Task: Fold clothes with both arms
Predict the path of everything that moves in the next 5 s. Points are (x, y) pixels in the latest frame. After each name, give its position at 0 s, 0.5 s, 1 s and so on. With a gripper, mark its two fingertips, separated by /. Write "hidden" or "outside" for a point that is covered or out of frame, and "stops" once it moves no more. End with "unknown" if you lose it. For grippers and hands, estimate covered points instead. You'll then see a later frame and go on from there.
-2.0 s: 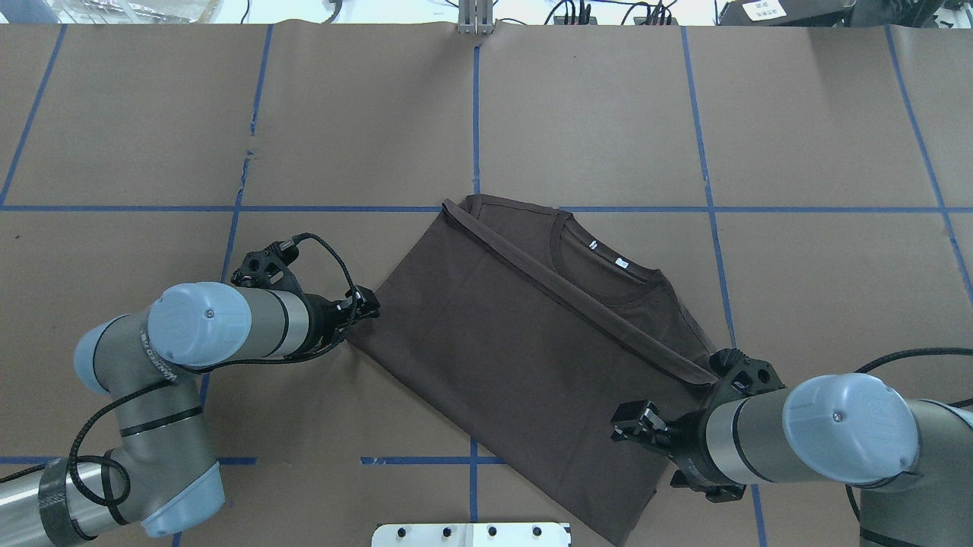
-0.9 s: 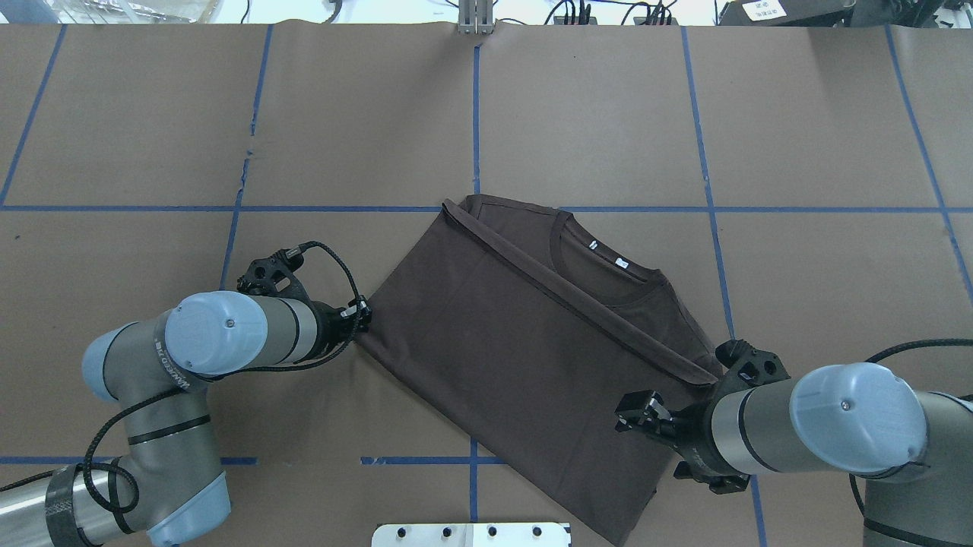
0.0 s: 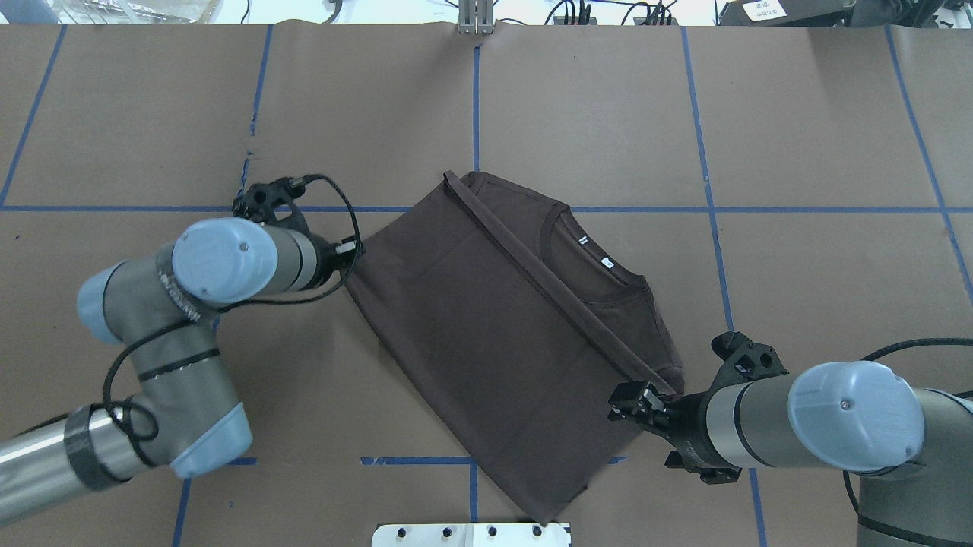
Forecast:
dark brown T-shirt: (512, 333) (477, 273) (470, 258) stops
robot's left gripper: (342, 266)/(344, 265) (367, 133)/(369, 132) (390, 108)/(406, 99) (342, 148)/(383, 124) (317, 165)/(361, 139) stops
robot's right gripper: (615, 416)/(668, 459) (611, 389)/(661, 433) (594, 356)/(641, 400) (540, 350)/(593, 382) (518, 369)/(578, 375) (528, 384)/(585, 375) (578, 387)/(635, 373) (608, 379)/(666, 365) (552, 358)/(608, 377) (541, 354)/(574, 381) (543, 357)/(574, 383)

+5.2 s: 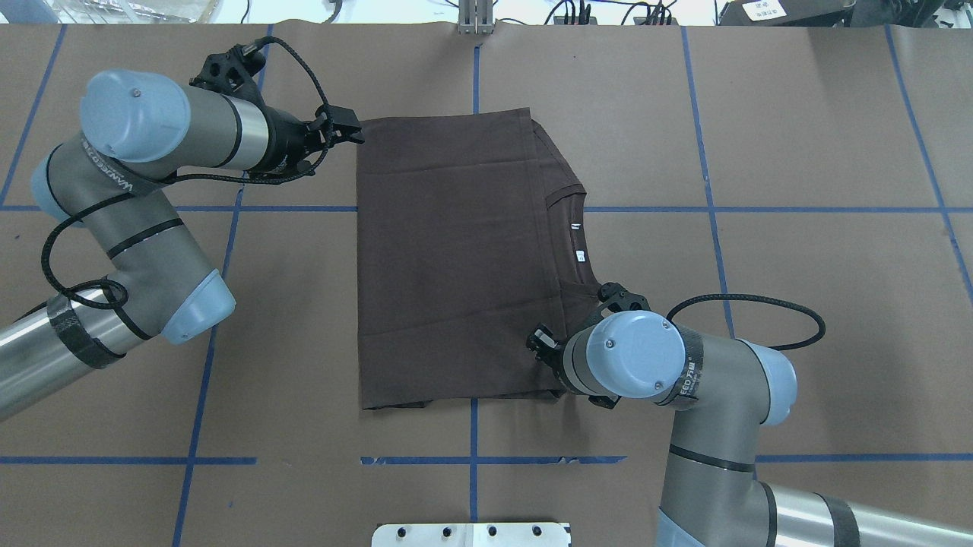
dark brown T-shirt: (470, 258) (470, 258) (470, 258) (470, 258) (469, 259) (469, 264) (471, 267) (471, 267) (472, 269) (478, 280) (486, 278)
robot's left gripper: (315, 167)/(360, 138) (314, 168)/(359, 138) (314, 168)/(359, 137) (312, 170)/(357, 139) (310, 178)/(354, 145) (329, 285)/(372, 248) (346, 386)/(388, 354) (352, 419)/(391, 391) (362, 415)/(380, 402) (375, 410)/(377, 409) (380, 400)/(381, 400)
robot's right gripper: (543, 357)/(575, 384) (544, 359)/(574, 384) (545, 361)/(571, 383) (554, 370)/(561, 376) (551, 368)/(554, 370) (550, 369)/(553, 372) (551, 376)/(554, 378) (551, 376)/(554, 379) (551, 376)/(554, 378) (555, 382)/(557, 385) (565, 397)/(568, 400)

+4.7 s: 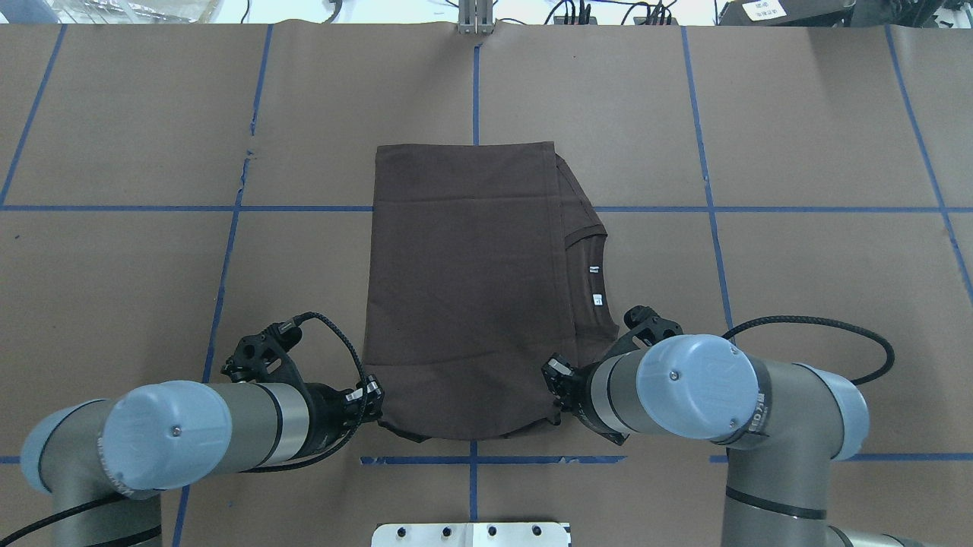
dark brown T-shirt: (485, 292) (488, 266) (490, 246) (487, 236) stops
robot's left gripper: (377, 411)/(379, 410) (388, 349)/(389, 348) (390, 247)/(391, 246) (385, 180)/(387, 178) (345, 125)/(380, 105) (270, 146)/(319, 136) (52, 100)/(104, 120) outside outside outside outside
robot's right gripper: (561, 401)/(564, 404) (566, 344)/(568, 347) (563, 242)/(565, 245) (545, 179)/(547, 182) (556, 102)/(579, 130) (635, 110)/(675, 144) (826, 120)/(877, 135) outside outside outside outside

